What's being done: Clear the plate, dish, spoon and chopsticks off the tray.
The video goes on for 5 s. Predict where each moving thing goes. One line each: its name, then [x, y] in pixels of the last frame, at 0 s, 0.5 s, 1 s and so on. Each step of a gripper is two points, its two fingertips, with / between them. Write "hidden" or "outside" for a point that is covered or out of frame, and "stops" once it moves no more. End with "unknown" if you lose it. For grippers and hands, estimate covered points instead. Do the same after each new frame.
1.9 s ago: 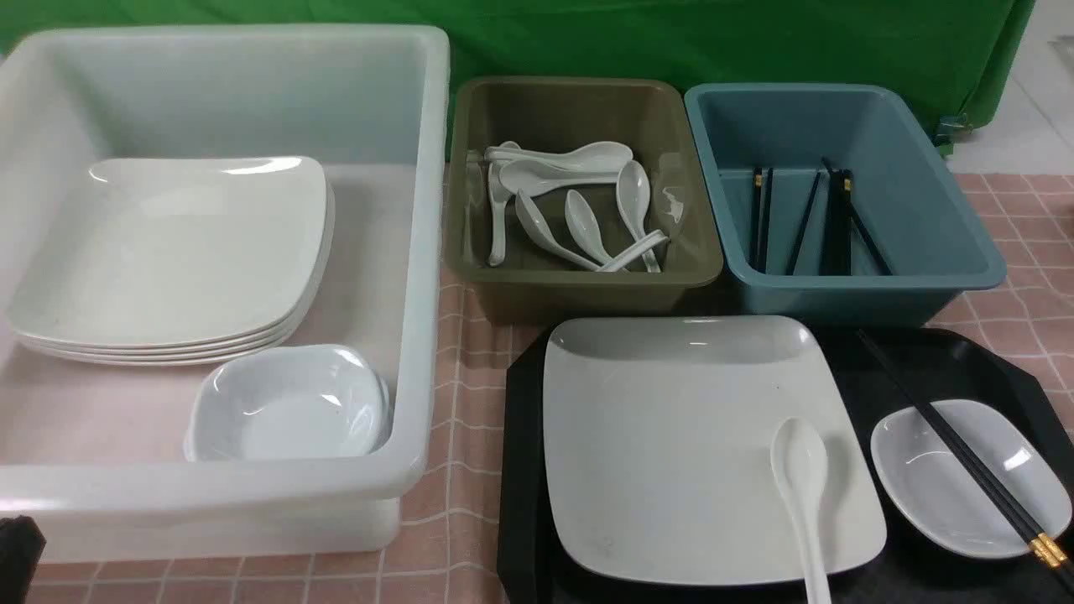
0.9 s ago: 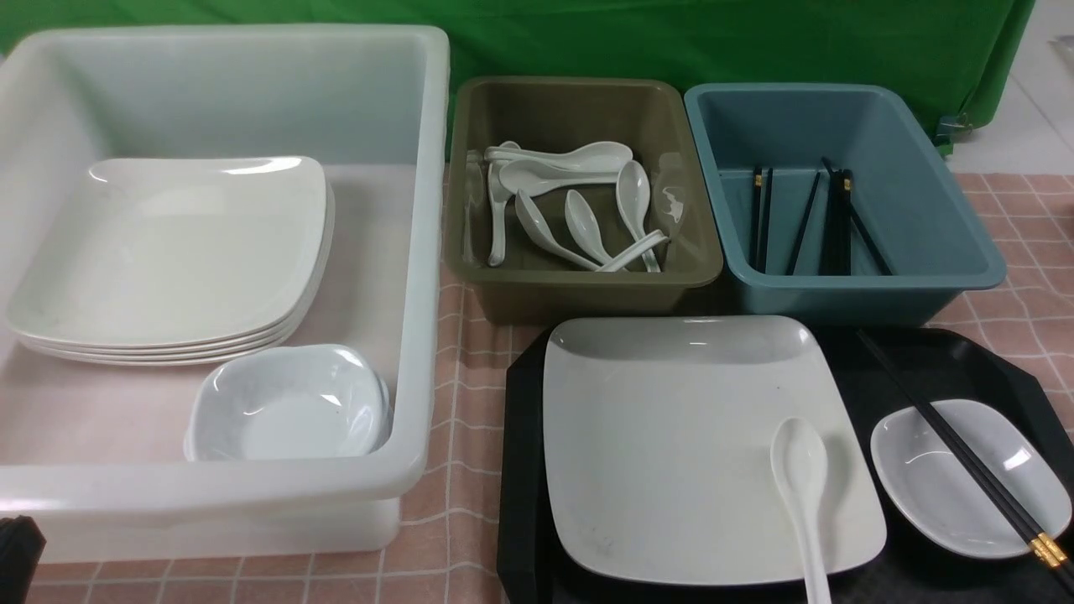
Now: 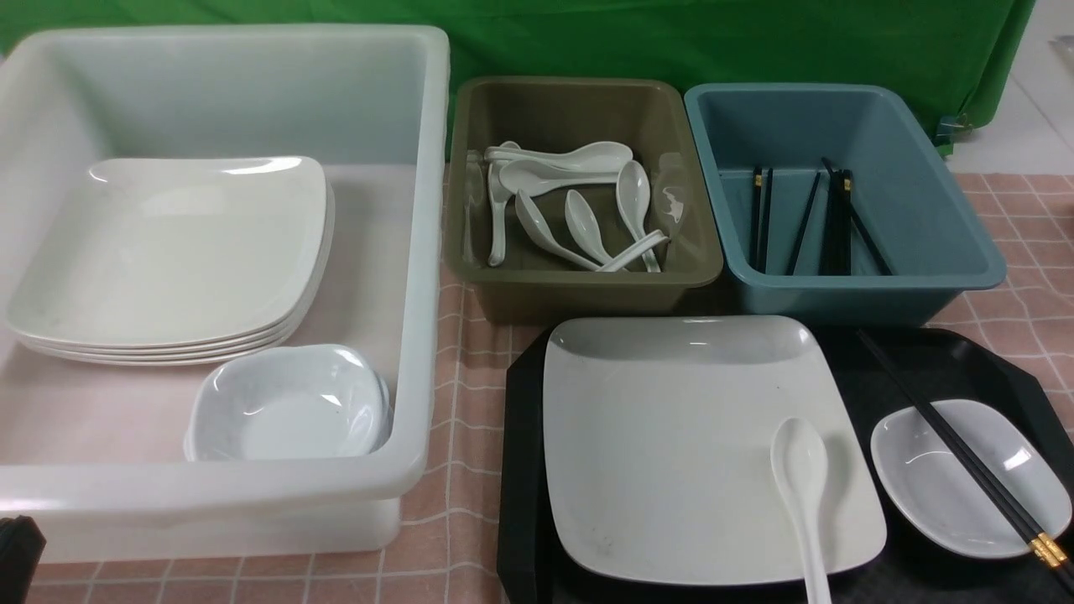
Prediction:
black chopsticks with gold bands: [977, 465] [977, 465] [977, 465] [977, 465] [977, 468] [939, 288] [883, 107] [806, 180] [779, 228] stops
robot's right gripper: outside outside [1050, 467]/outside [962, 469]/[1021, 444] [984, 475]/[1002, 465] [977, 446]/[997, 439] [882, 55]/[905, 53] [794, 174]/[832, 176] [904, 284]/[908, 283] [777, 495]/[833, 488] [764, 485]/[818, 482]

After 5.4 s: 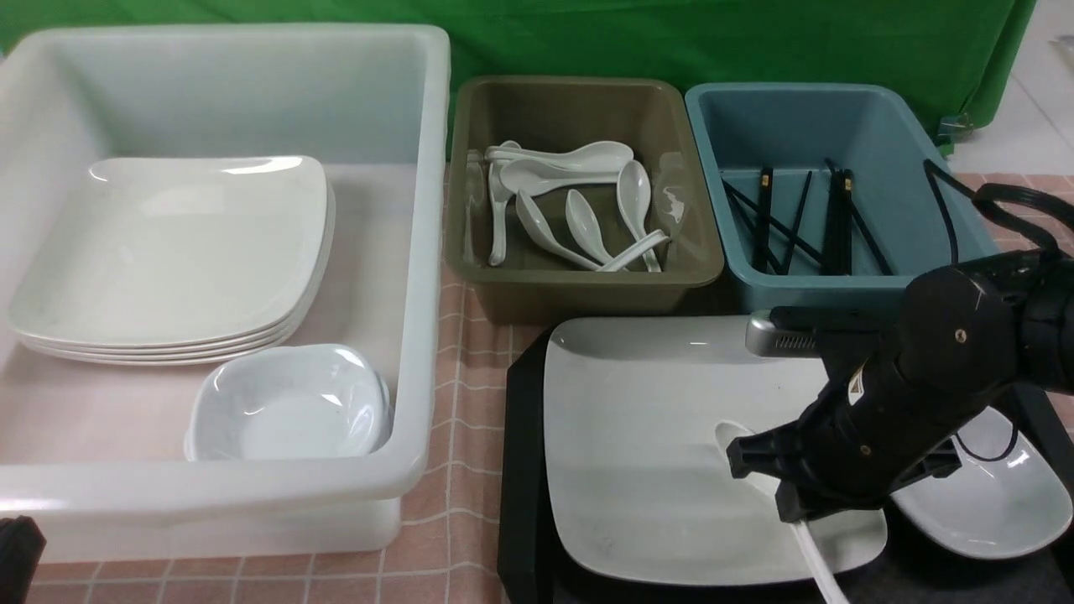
white soup spoon: [775, 502] [723, 235] [626, 94] [615, 144] [605, 195] [601, 215] [601, 215] [601, 215] hidden [601, 215] hidden
small white dish: [972, 478] [972, 478] [972, 478] [972, 478] [972, 478] [983, 476] [1001, 472] [1020, 468] [768, 354] [331, 235] [273, 370]
robot's right gripper: [774, 469]/[790, 468] [733, 217]/[748, 218] [624, 87]/[652, 91] [789, 40]/[794, 39] outside [959, 536]/[1012, 505] [906, 521]/[938, 469] [918, 498]/[927, 481] [909, 296]/[919, 288] [358, 241]/[363, 228] [309, 365]/[308, 353]

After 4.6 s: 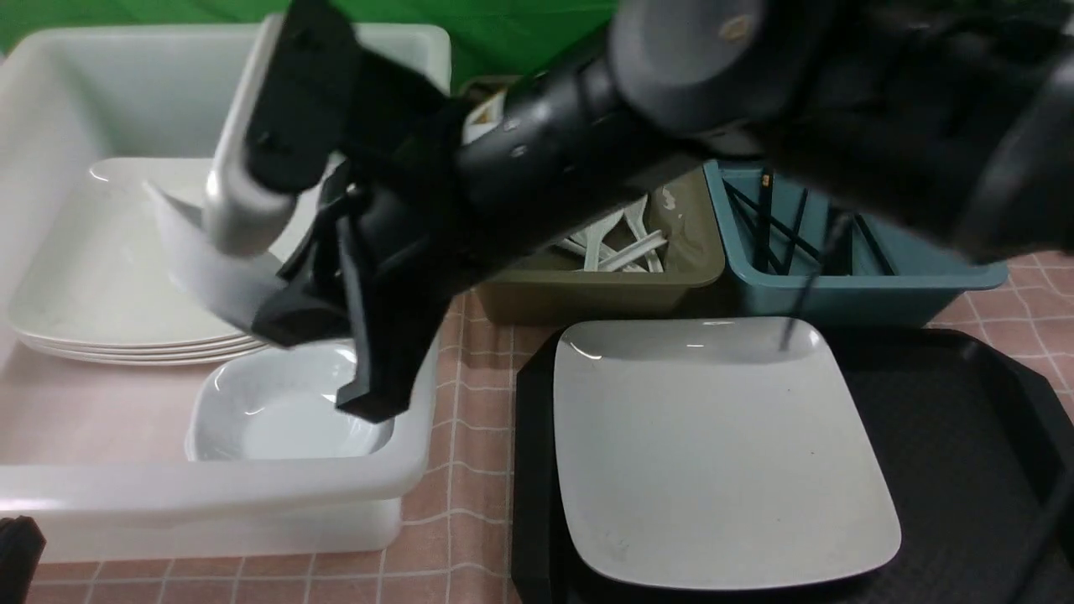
small white dish: [238, 265] [282, 396] [282, 398] [282, 398] [282, 398] [282, 398] [282, 398] hidden hidden hidden hidden
robot's left gripper: [24, 533]/[27, 533] [24, 533]/[27, 533] [24, 533]/[27, 533] [24, 533]/[27, 533] [20, 519]/[22, 519] outside outside [232, 243]/[233, 242] outside [575, 576]/[655, 592] [579, 576]/[658, 582]
robot's right gripper: [297, 273]/[300, 259] [307, 370]/[305, 358] [305, 388]/[300, 340] [321, 342]/[319, 270] [652, 66]/[655, 60] outside outside outside [1042, 585]/[1046, 582] [1041, 581]/[1045, 578] [1037, 570]/[1042, 567]

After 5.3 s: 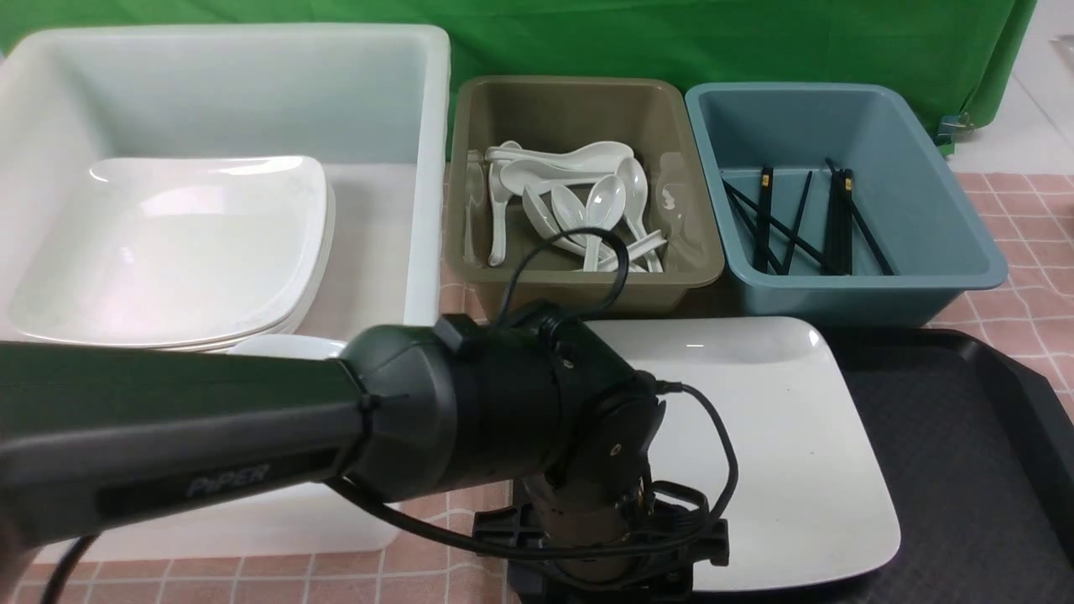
large white square plate: [718, 456] [741, 456] [792, 460] [801, 458] [817, 456] [859, 455] [883, 440] [843, 364] [522, 111] [140, 113] [154, 174]
blue plastic bin: [836, 205] [836, 205] [836, 205] [836, 205] [836, 205] [836, 205] [848, 203] stops
robot's left gripper: [577, 579]/[653, 582] [601, 572]/[675, 567] [631, 507]/[707, 499] [645, 541]/[709, 527] [662, 545]/[723, 530] [718, 538]/[742, 527] [757, 468]/[762, 466] [734, 378]/[739, 377] [256, 43]/[260, 39] outside [4, 211]/[7, 209]
robot's right gripper: [1041, 568]/[1047, 565] [1048, 566]/[1056, 561] [1048, 570]/[1057, 564] [1048, 570]/[1057, 564] [1046, 569]/[1056, 563] [1046, 569]/[1056, 563] outside outside outside stops

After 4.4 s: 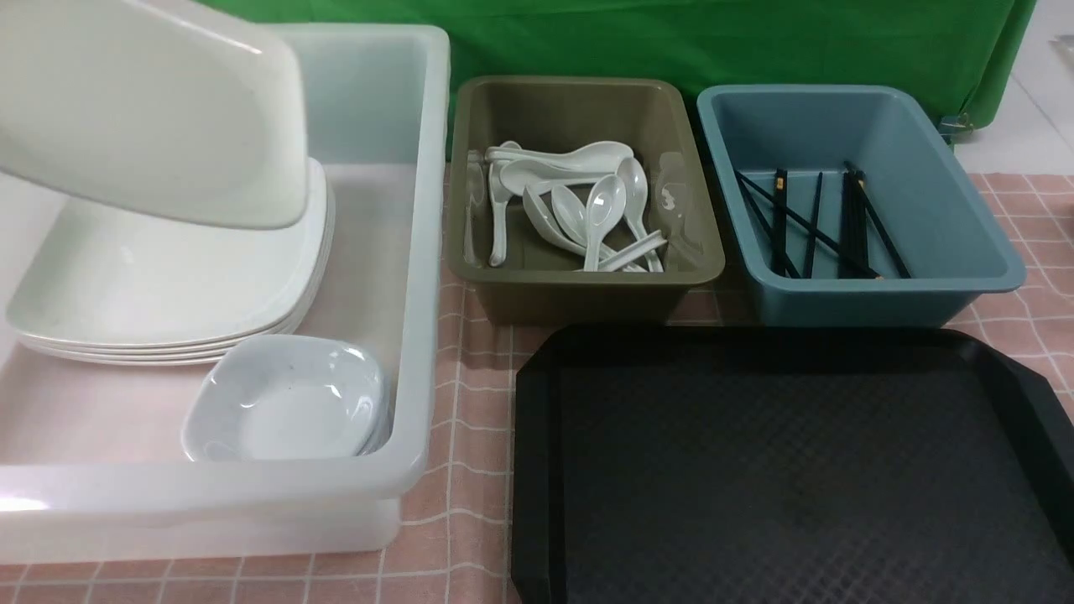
large white square plate: [138, 101] [151, 162] [164, 211] [175, 245] stops
robot's left gripper: outside outside [8, 227]/[12, 224] outside [91, 187]/[91, 187] [231, 201]/[231, 201] [233, 201]/[234, 201] [225, 220]/[225, 220] [236, 236]/[236, 236] [187, 349]/[188, 349] [81, 484]/[82, 484]

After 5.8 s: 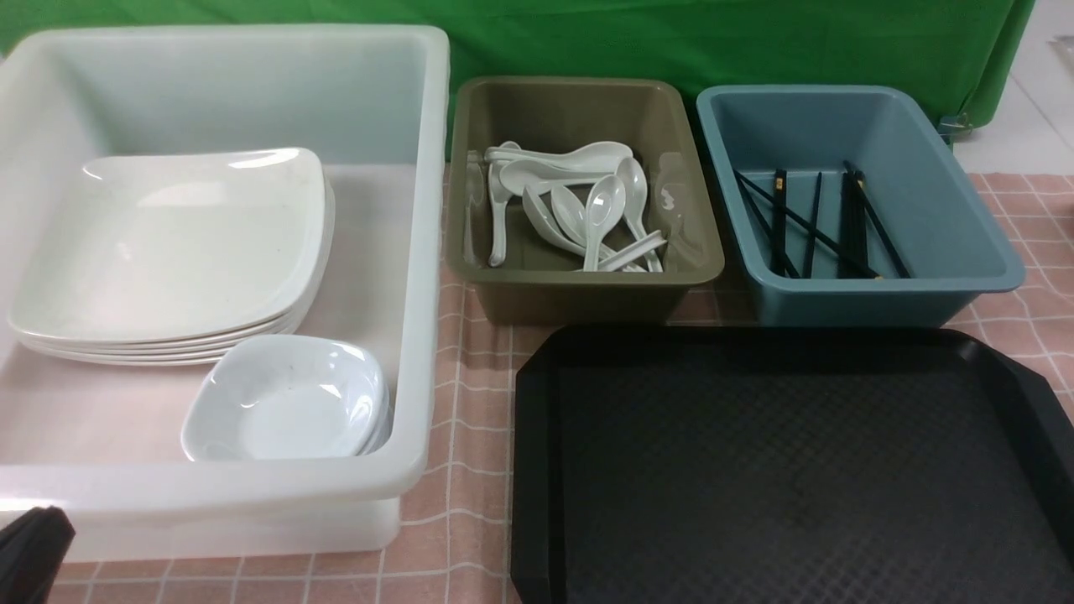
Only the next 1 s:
robot's left gripper: [59, 521]/[61, 521] outside [0, 533]/[2, 533]

